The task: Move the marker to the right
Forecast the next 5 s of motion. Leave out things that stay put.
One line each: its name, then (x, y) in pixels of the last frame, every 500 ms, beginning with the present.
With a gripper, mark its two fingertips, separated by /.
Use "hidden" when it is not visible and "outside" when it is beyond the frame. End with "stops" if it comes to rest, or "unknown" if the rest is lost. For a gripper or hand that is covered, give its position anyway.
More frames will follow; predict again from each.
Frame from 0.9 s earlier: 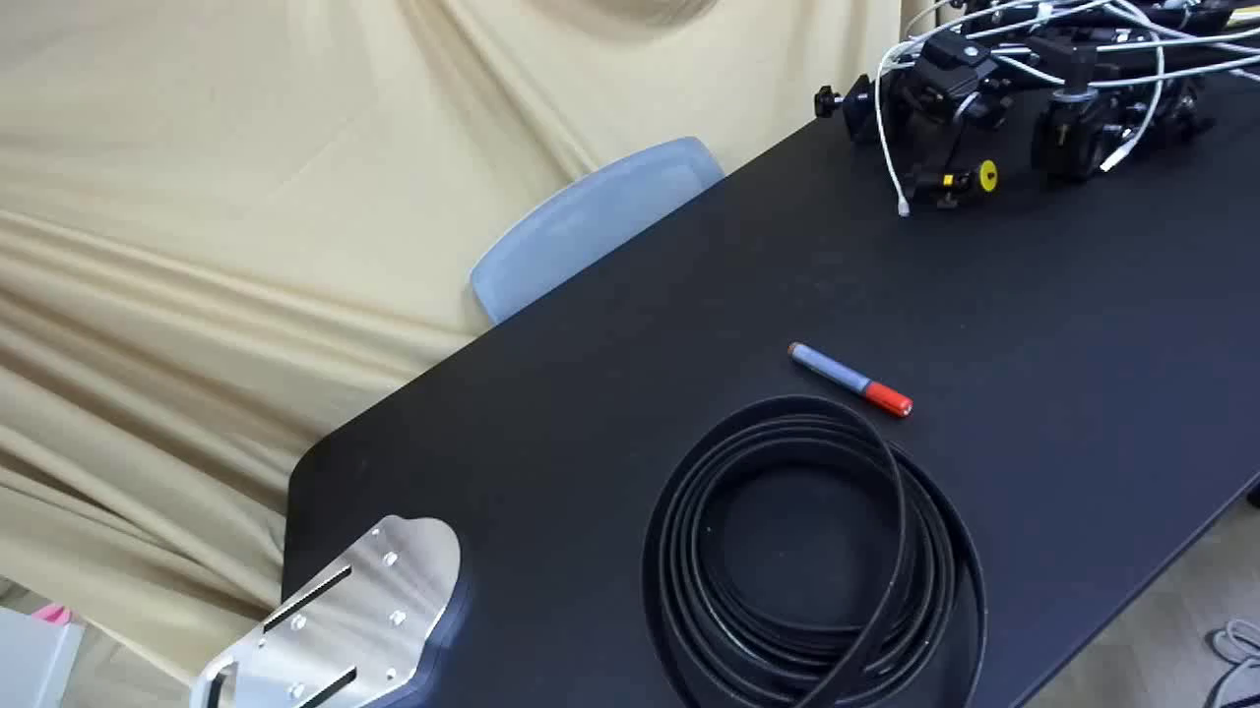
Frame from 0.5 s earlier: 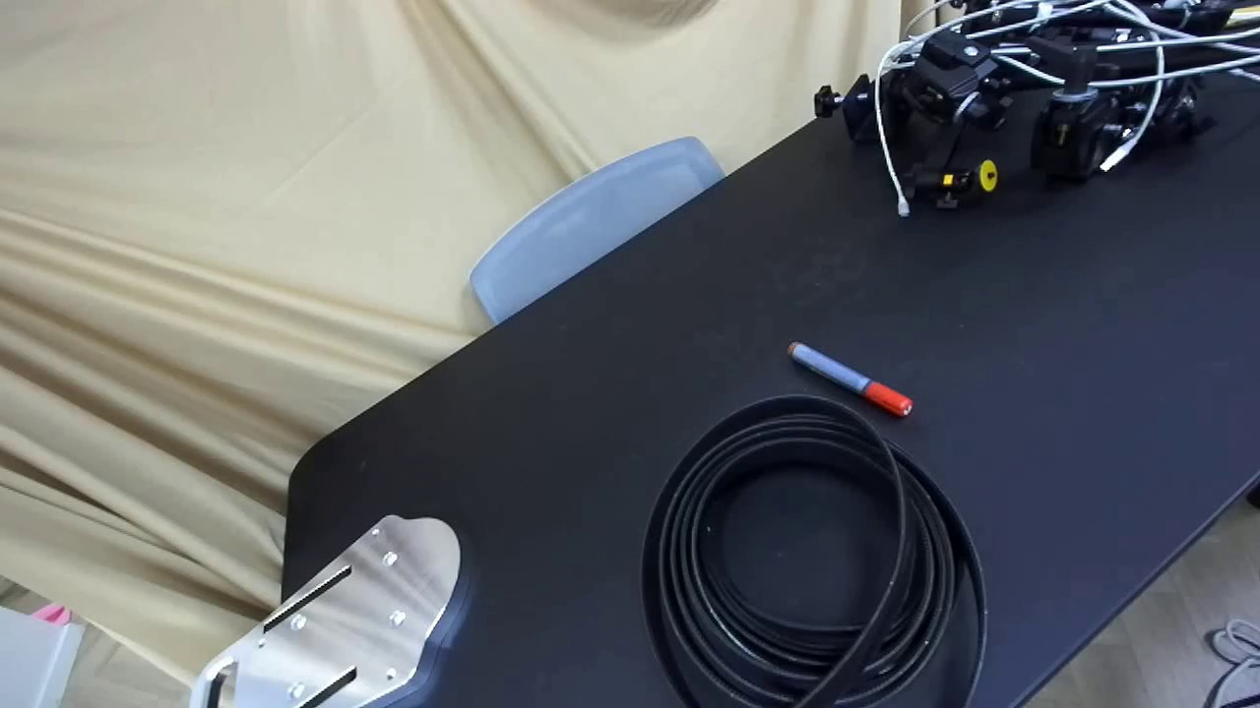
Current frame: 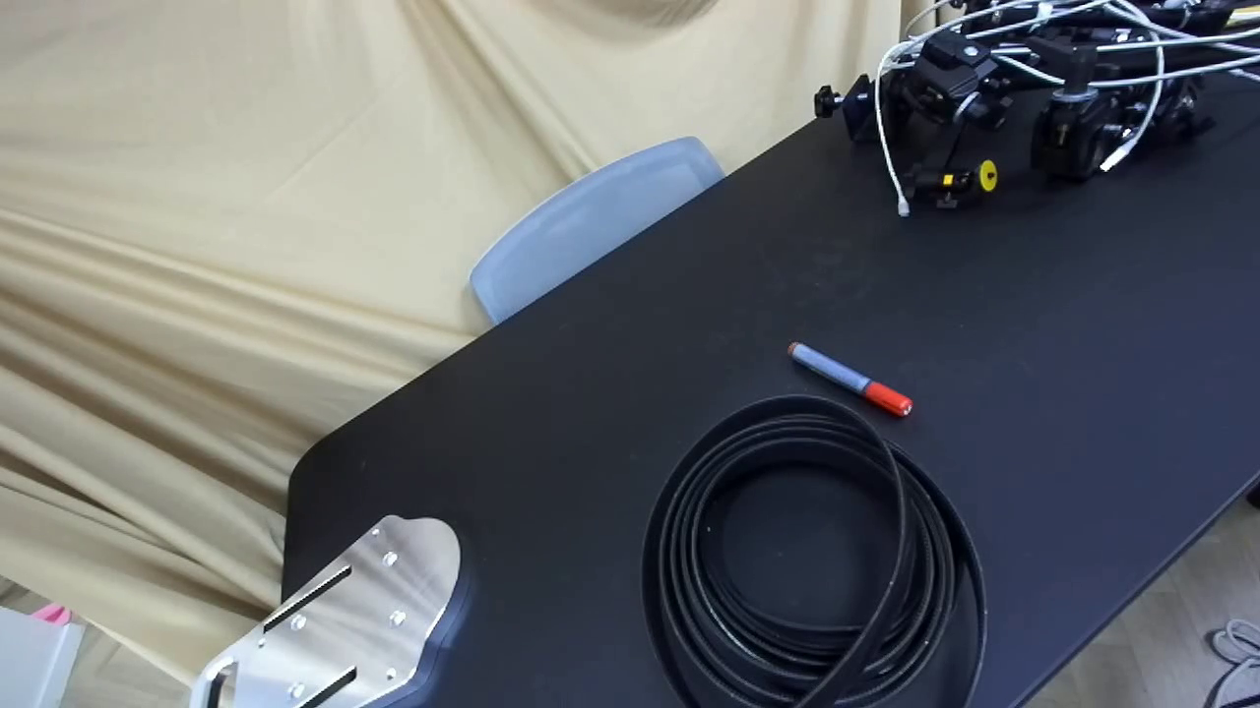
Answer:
blue marker with red cap: (850, 380) (850, 380) (850, 380) (850, 380) (850, 380) (850, 380) (849, 381) (849, 381) (845, 387) (859, 381) (916, 355)
black robot gripper: outside (1026, 92)/(1122, 37) (956, 190)/(1044, 124) (881, 294)/(961, 218) (851, 314)/(924, 245) (829, 330)/(892, 272) (818, 353)/(864, 309) (807, 376)/(836, 346) (807, 384)/(822, 367) (818, 378)/(834, 360) (868, 351)/(884, 334)

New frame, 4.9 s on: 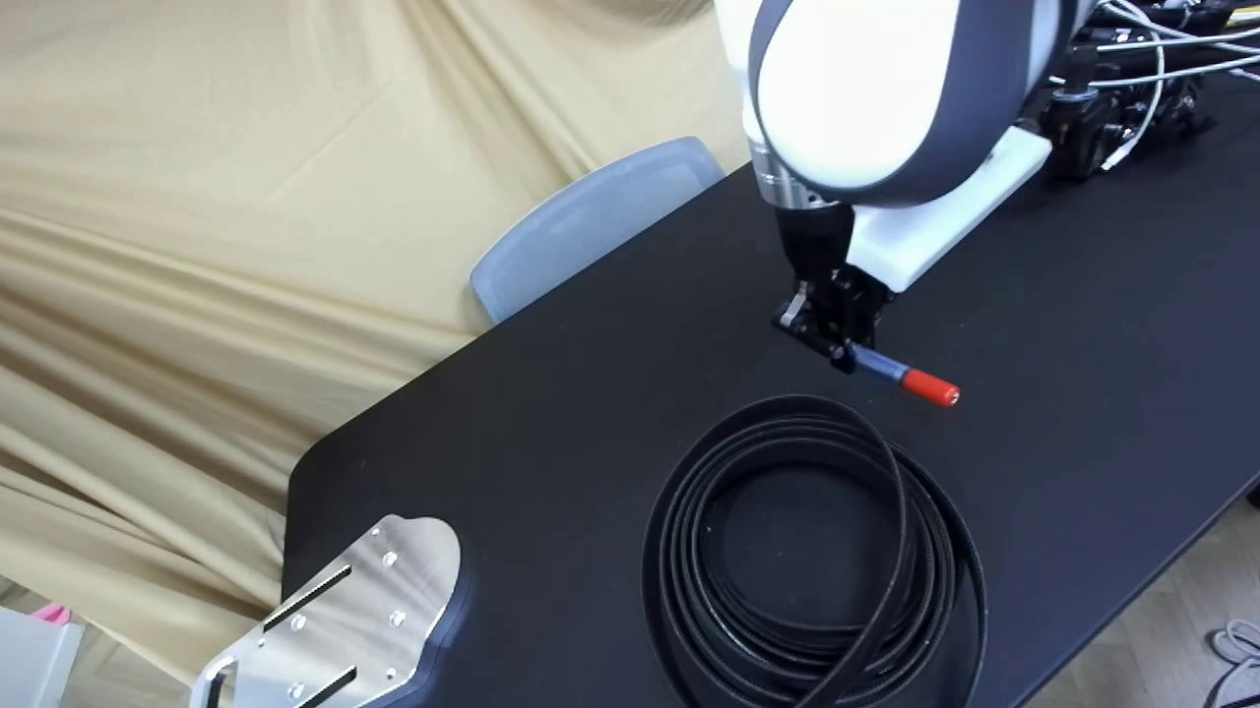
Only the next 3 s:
blue marker with red cap: (888, 368) (994, 319) (1100, 269) (1122, 253) (1089, 265) (1075, 289) (1083, 283)
black robot gripper: (843, 366)/(858, 348) (938, 312)/(956, 294) (1034, 258)/(1053, 240) (1062, 241)/(1081, 225) (1037, 254)/(1055, 238) (1022, 266)/(1059, 247) (996, 269)/(1083, 236)

